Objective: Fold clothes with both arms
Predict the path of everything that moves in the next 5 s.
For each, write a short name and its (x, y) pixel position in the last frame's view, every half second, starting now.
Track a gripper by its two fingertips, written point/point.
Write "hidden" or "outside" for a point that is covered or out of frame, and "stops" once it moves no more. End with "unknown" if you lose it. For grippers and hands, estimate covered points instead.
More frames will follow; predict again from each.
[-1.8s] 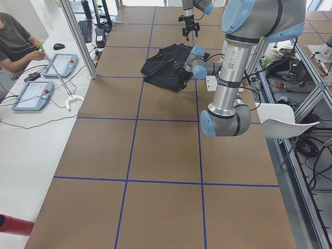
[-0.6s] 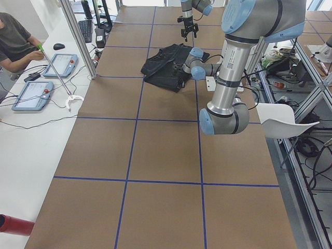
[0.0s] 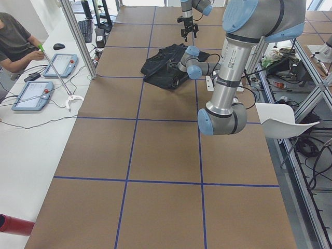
black T-shirt: (171, 65) (166, 68) (154, 72) (150, 73) stops
robot's left gripper: (167, 87)/(167, 87) (142, 87)/(142, 87) (119, 83)/(119, 83) (110, 78)/(112, 74) (113, 82)/(117, 77) (124, 88)/(127, 82) (132, 91)/(135, 84) (133, 93)/(136, 87) (134, 95)/(136, 88) stops
robot's right gripper: (187, 42)/(195, 39) (186, 42)/(194, 38) (184, 41)/(192, 38) (178, 41)/(187, 39) (175, 44)/(183, 42) (177, 50)/(185, 48) (178, 58)/(185, 56) (183, 63)/(185, 57) (184, 66)/(182, 60) (182, 69)/(180, 64) (182, 68)/(180, 65)

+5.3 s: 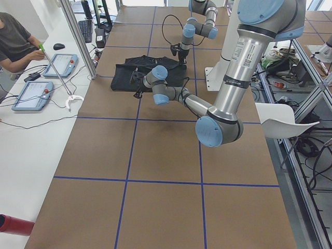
robot's right gripper: (180, 66)/(180, 66) (181, 61)/(181, 61) (185, 61)/(185, 61) (186, 61)/(186, 56) (180, 60)/(187, 55) (177, 59)/(185, 57) (178, 61)/(187, 59) (178, 62)/(187, 59) (178, 63)/(185, 60) (177, 63)/(184, 61) (179, 64)/(182, 63)

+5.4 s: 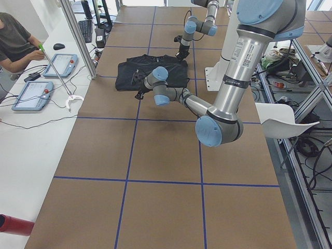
robot's left gripper: (136, 97)/(138, 90) (138, 94)/(139, 87) (162, 83)/(160, 75) (178, 86)/(176, 78) (182, 88)/(179, 81) (183, 87)/(181, 82) (183, 85)/(183, 84) (186, 78)/(186, 78) (189, 66)/(189, 66) (165, 62)/(165, 62) (143, 72)/(143, 72)
robot's right gripper: (180, 63)/(180, 63) (181, 61)/(181, 61) (181, 61)/(182, 61) (181, 61)/(182, 60) (181, 60)/(182, 60) (181, 60)/(182, 60) (181, 60)/(181, 60) (180, 54)/(180, 54) (182, 43)/(183, 43) (169, 42)/(169, 42) (151, 48)/(152, 48)

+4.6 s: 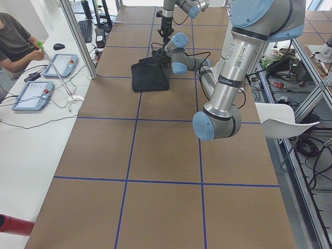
black T-shirt: (151, 73) (150, 73) (148, 73) (147, 73) (147, 73) (147, 73) (147, 73) (146, 73) stops
robot's left gripper: (161, 63)/(161, 63) (142, 73)/(142, 73) (132, 80)/(131, 79) (126, 85)/(122, 73) (127, 80)/(123, 68) (129, 86)/(128, 74) (130, 90)/(129, 77) (131, 92)/(130, 79) (132, 95)/(131, 82) (133, 95)/(131, 82) (134, 96)/(134, 83)
robot's right gripper: (166, 42)/(166, 42) (150, 49)/(151, 49) (139, 54)/(140, 54) (127, 54)/(136, 51) (132, 56)/(141, 53) (147, 66)/(154, 63) (153, 70)/(153, 70) (142, 70)/(142, 70) (129, 69)/(129, 69) (123, 67)/(123, 67) (133, 54)/(133, 54)

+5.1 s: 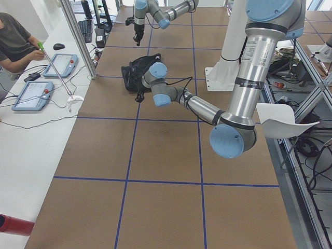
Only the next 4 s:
robot's left gripper: (135, 99)/(137, 86) (138, 111)/(144, 99) (132, 126)/(142, 114) (125, 148)/(138, 136) (128, 156)/(140, 143) (136, 161)/(146, 147) (133, 158)/(144, 143) (132, 153)/(143, 140) (131, 151)/(142, 138)
robot's right gripper: (137, 48)/(137, 48) (151, 27)/(151, 27) (159, 13)/(159, 10) (163, 7)/(163, 2) (166, 6)/(165, 1) stops

